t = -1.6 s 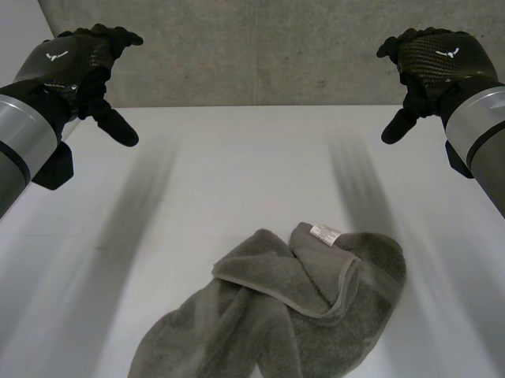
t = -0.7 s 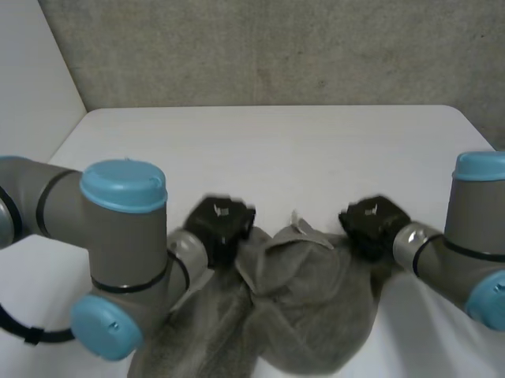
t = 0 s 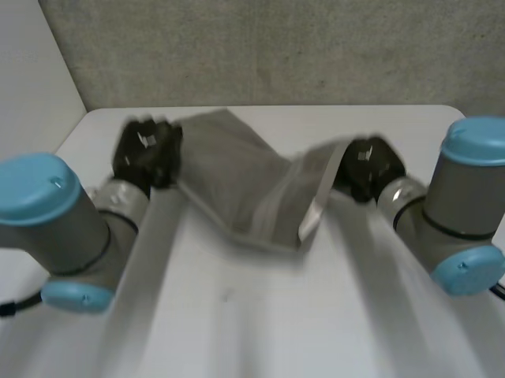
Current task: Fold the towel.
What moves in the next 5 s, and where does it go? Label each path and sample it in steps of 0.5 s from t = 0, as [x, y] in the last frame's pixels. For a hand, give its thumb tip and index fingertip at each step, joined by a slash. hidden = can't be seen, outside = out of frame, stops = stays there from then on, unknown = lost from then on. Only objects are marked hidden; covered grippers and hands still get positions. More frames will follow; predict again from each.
grey towel: [254, 183] [265, 197] [272, 206] [270, 206] [269, 206] [270, 200] [279, 192] stops
left robot hand: [167, 183]/[177, 164] [194, 227]/[216, 183] [204, 251]/[232, 192] [189, 244]/[214, 184] [173, 236]/[196, 177] [162, 232]/[184, 170] [142, 217]/[158, 177] [142, 210]/[156, 183] [150, 212]/[166, 185] [153, 203]/[165, 186] [156, 199]/[167, 186]
right robot hand: [352, 194]/[337, 180] [404, 214]/[385, 172] [422, 230]/[403, 177] [391, 239]/[375, 202] [360, 248]/[347, 226] [371, 211]/[363, 194] [426, 195]/[419, 180] [436, 203]/[429, 188] [430, 208]/[423, 194] [427, 211]/[420, 197] [426, 214]/[419, 200]

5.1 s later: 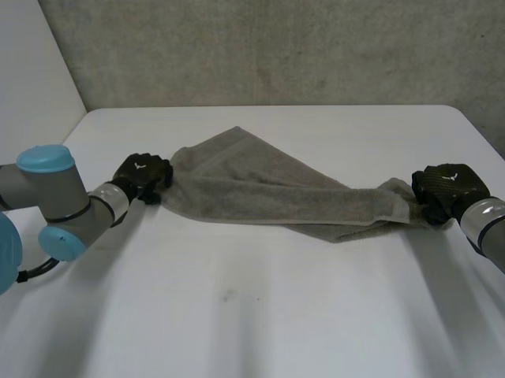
grey towel: [278, 192] [284, 193] [269, 197] [250, 240] [253, 79] [257, 128] [264, 220] [270, 225] stops
left robot hand: [157, 199]/[168, 186] [128, 173]/[138, 160] [70, 133]/[81, 119] [92, 173]/[102, 162] [26, 89]/[31, 82] [42, 154]/[49, 145] [79, 227]/[88, 215] [96, 200]/[106, 188] [123, 182]/[136, 154] [125, 184]/[148, 115] [134, 197]/[149, 123]
right robot hand: [426, 215]/[419, 200] [437, 206]/[430, 191] [467, 196]/[457, 182] [443, 217]/[431, 203] [487, 72]/[481, 61] [467, 153]/[458, 142] [443, 246]/[431, 234] [443, 211]/[431, 198] [420, 192]/[408, 160] [428, 196]/[417, 131] [427, 266]/[409, 225]

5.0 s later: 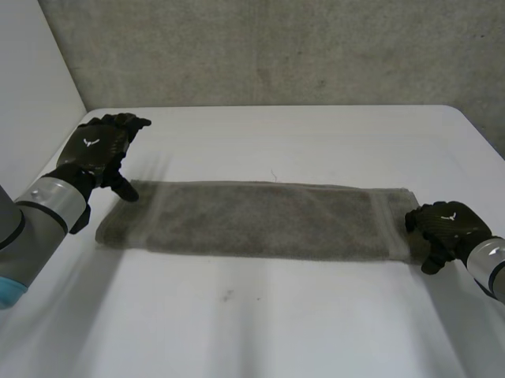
grey towel: [270, 221] [291, 225] [311, 228] [308, 233] [298, 238] [283, 243] [267, 245] [267, 245] [267, 245] [267, 245] hidden
left robot hand: [134, 198]/[149, 123] [135, 200]/[150, 125] [136, 202]/[151, 126] [142, 204]/[159, 128] [149, 207]/[169, 130] [161, 198]/[180, 119] [196, 217]/[211, 140] [214, 228]/[224, 156] [163, 155]/[169, 66] [131, 129]/[135, 25] [133, 129]/[137, 22]
right robot hand: [427, 269]/[409, 228] [364, 239]/[344, 208] [301, 209]/[280, 187] [311, 212]/[291, 188] [340, 223]/[322, 195] [309, 250]/[286, 210] [267, 268]/[239, 210] [327, 209]/[307, 137] [367, 138]/[356, 55] [392, 125]/[384, 36] [388, 128]/[380, 40]

